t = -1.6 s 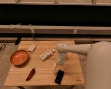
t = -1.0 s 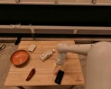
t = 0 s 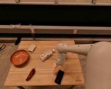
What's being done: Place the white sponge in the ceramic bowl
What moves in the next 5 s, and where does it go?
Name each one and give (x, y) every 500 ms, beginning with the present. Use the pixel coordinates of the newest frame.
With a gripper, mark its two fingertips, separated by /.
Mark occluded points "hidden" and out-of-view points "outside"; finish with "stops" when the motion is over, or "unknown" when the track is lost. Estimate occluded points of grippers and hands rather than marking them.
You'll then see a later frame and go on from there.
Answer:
robot's right gripper: (53, 71)/(62, 70) (53, 71)/(62, 70) (52, 71)/(61, 69) (46, 65)/(55, 63) (41, 58)/(50, 55) (38, 52)/(47, 49) (33, 48)/(41, 46) (27, 47)/(36, 45) (25, 47)/(33, 45) (25, 48)/(34, 46) (26, 48)/(34, 46)

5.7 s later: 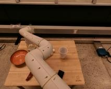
white sponge: (32, 48) (32, 48) (32, 48) hidden hidden hidden (25, 53) (23, 54) (20, 55) (21, 56) (22, 57)
robot's right gripper: (27, 49)/(35, 47) (29, 49)/(34, 47) (31, 49)/(32, 48) (32, 49)/(32, 49) (34, 51)/(34, 50) (31, 51)/(32, 51) (25, 53)/(25, 52) (18, 55)/(23, 52) (14, 58)/(22, 51) (14, 57)/(22, 51) (15, 57)/(23, 51)

